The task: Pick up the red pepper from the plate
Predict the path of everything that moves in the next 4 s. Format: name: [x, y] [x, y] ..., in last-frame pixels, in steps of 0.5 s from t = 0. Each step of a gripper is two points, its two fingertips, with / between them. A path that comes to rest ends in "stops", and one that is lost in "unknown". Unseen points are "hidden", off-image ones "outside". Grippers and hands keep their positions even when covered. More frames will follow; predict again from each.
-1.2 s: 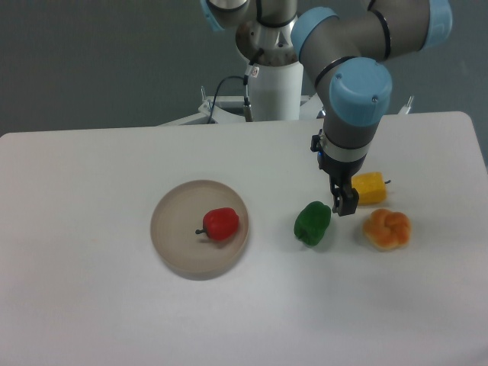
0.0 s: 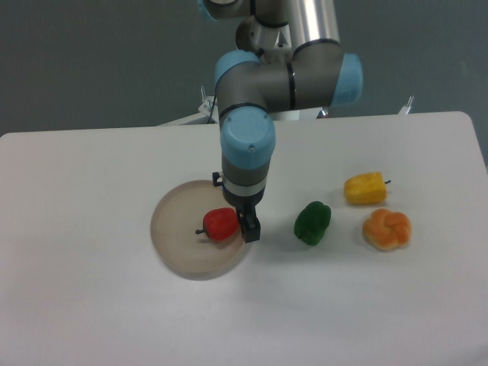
red pepper: [220, 224] [220, 224] [220, 224] [220, 224] [231, 221] [267, 209] [302, 195] [318, 190] [330, 184]
black robot gripper: [252, 239]/[238, 216] [249, 243]/[231, 219] [241, 242]/[222, 219] [233, 240]/[215, 219] [247, 234]/[228, 215] [288, 219]/[266, 201] [326, 206]/[304, 188] [344, 202]/[321, 184] [354, 199]/[333, 181]

